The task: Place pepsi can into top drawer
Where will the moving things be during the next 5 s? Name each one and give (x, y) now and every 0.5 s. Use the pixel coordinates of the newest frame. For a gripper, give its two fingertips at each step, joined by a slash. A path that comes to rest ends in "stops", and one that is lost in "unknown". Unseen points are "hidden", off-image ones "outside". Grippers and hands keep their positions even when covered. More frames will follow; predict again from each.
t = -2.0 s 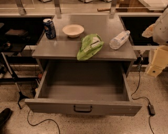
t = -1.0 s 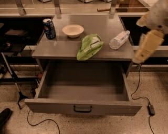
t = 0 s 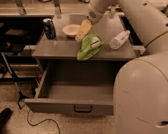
blue pepsi can: (50, 29) (50, 29) (50, 29) (50, 29) (50, 29) (50, 29) (50, 29) (47, 29) (47, 29) (56, 21) (63, 17)
robot gripper with yellow fingers: (77, 40)/(85, 23) (69, 34)/(75, 20) (61, 27)/(65, 17) (50, 22)/(55, 15) (35, 17)/(44, 13) (33, 21)/(43, 16) (32, 26)/(42, 19) (33, 27)/(42, 21) (36, 26)/(43, 21) (48, 18)/(54, 13) (55, 14)/(60, 8)

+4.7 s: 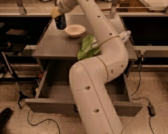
blue pepsi can: (60, 19) (64, 17) (69, 14) (65, 20) (60, 33) (70, 51) (81, 70) (85, 74) (87, 75) (89, 76) (91, 77)
robot gripper with yellow fingers: (52, 16)/(58, 10) (57, 13)/(62, 7) (61, 11)/(65, 3) (56, 18)/(60, 7) (52, 33)/(54, 20) (64, 51)/(65, 40) (75, 69)/(77, 59) (79, 72)/(81, 64) (81, 73)/(84, 65) (83, 73)/(86, 67) (85, 75)/(88, 68)

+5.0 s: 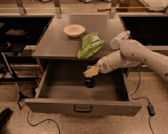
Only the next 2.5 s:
blue pepsi can: (91, 77) (93, 82) (95, 86) (97, 90) (96, 91) (97, 93)
robot gripper with yellow fingers: (85, 75)/(88, 68) (86, 79)/(90, 72) (88, 84)/(92, 77) (90, 87)/(94, 80) (88, 88)/(93, 81) (86, 87)/(91, 82)

